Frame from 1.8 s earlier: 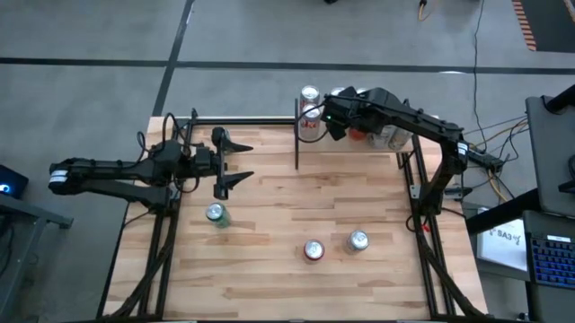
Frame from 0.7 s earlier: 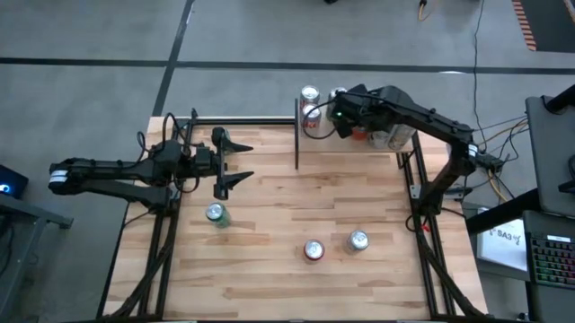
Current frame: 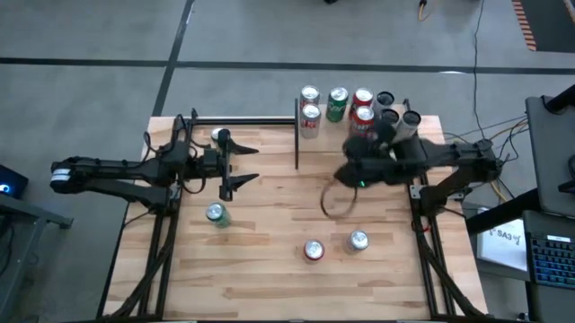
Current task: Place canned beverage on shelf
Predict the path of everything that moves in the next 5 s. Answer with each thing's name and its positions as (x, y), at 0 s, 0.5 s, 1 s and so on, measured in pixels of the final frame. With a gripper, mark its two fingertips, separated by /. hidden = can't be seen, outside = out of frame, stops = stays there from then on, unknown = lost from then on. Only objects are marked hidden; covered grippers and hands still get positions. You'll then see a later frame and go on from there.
green Sprite can: (217, 214) (217, 214) (217, 214) (217, 214) (217, 214) (217, 214) (219, 214) (227, 213) (235, 212) (243, 210) (245, 210)
robot's left gripper: (259, 152)/(260, 173) (263, 154)/(263, 175) (254, 156)/(258, 173) (233, 181)/(235, 199) (218, 194)/(220, 212) (213, 197)/(217, 221) (214, 198)/(218, 222) (213, 203)/(217, 223) (219, 204)/(221, 222) (237, 196)/(237, 215) (238, 195)/(238, 214)
robot's right gripper: (349, 140)/(349, 140) (328, 183)/(328, 182) (343, 178)/(343, 178) (338, 187)/(338, 187) (333, 190)/(333, 190) (333, 190)/(333, 190) (333, 190)/(333, 190) (333, 190)/(333, 190) (324, 180)/(324, 180) stops

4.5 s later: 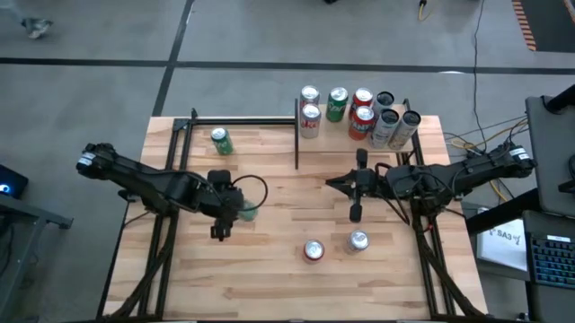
green Sprite can: (243, 210) (245, 210) (261, 205) (281, 186) (297, 171) (309, 161) (321, 157) (321, 158) (323, 162) (335, 162) (344, 167)
robot's left gripper: (237, 196)/(237, 215) (238, 195)/(238, 214) (254, 191)/(252, 212) (285, 176)/(279, 196) (288, 154)/(286, 173) (304, 147)/(301, 167) (315, 144)/(313, 164) (316, 147)/(314, 167) (317, 151)/(317, 170) (320, 153)/(318, 175) (322, 157)/(317, 185)
robot's right gripper: (325, 182)/(325, 181) (326, 183)/(326, 183) (328, 187)/(328, 187) (337, 190)/(337, 190) (342, 167)/(342, 167) (334, 184)/(334, 184) (339, 167)/(339, 167) (330, 178)/(336, 164) (320, 178)/(330, 154) (320, 171)/(328, 154) (335, 176)/(344, 159)

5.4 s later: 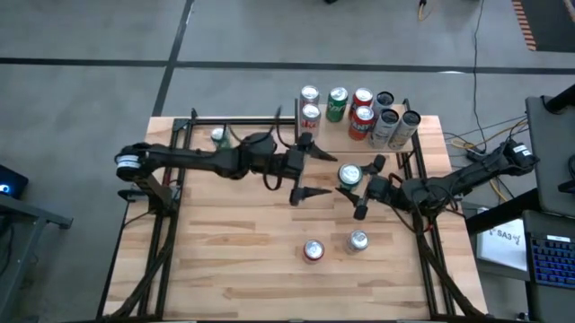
green Sprite can: (349, 178) (349, 178) (349, 178) (343, 164) (337, 143) (336, 136) stops
robot's left gripper: (337, 160)/(332, 190) (346, 163)/(344, 190) (355, 166)/(355, 190) (346, 148)/(352, 167) (337, 127)/(347, 142) (335, 122)/(347, 134) (332, 121)/(346, 132) (331, 120)/(346, 132) (330, 119)/(347, 132) (331, 118)/(349, 133) (321, 110)/(337, 131)
robot's right gripper: (336, 185)/(343, 168) (336, 186)/(343, 168) (336, 185)/(343, 168) (339, 182)/(351, 159) (345, 182)/(355, 159) stops

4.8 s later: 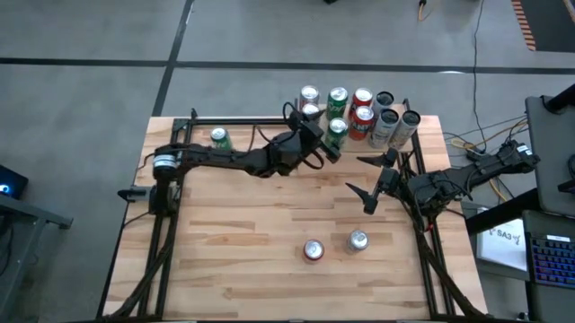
robot's left gripper: (326, 110)/(345, 128) (313, 132)/(322, 156) (297, 147)/(298, 149) (274, 146)/(274, 146) (266, 147)/(266, 147) (264, 142)/(264, 142) stops
robot's right gripper: (346, 182)/(356, 159) (345, 184)/(355, 161) (337, 169)/(341, 162) (338, 154)/(338, 154) (330, 146)/(330, 146) (340, 145)/(340, 145) (342, 139)/(342, 139) (342, 137)/(342, 137) (334, 137)/(334, 137) (333, 131)/(333, 131) (342, 133)/(342, 133)

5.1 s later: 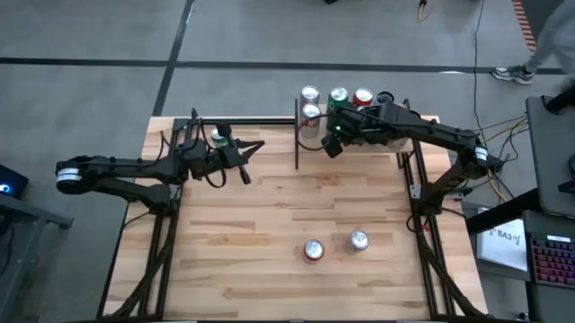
robot's right gripper: (342, 131)/(342, 131) (342, 127)/(342, 127) (331, 124)/(331, 124) (333, 120)/(333, 120) (337, 123)/(337, 123) (342, 121)/(342, 121) (341, 120)/(341, 120) (340, 118)/(340, 118) (332, 133)/(332, 133) (337, 183)/(337, 183) (346, 218)/(346, 218)

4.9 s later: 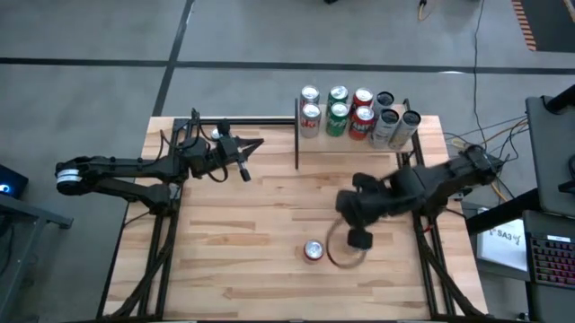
robot's left gripper: (264, 140)/(264, 140) (269, 157)/(269, 157) (269, 192)/(269, 192) (274, 212)/(274, 212) (278, 215)/(278, 215) stops
robot's right gripper: (345, 215)/(345, 215) (363, 230)/(363, 230) (362, 219)/(362, 219) (351, 222)/(351, 222) (346, 222)/(346, 221) (335, 237)/(338, 215) (315, 252)/(318, 225) (317, 262)/(315, 236) (314, 261)/(313, 237) (314, 264)/(313, 241) (308, 267)/(306, 244)

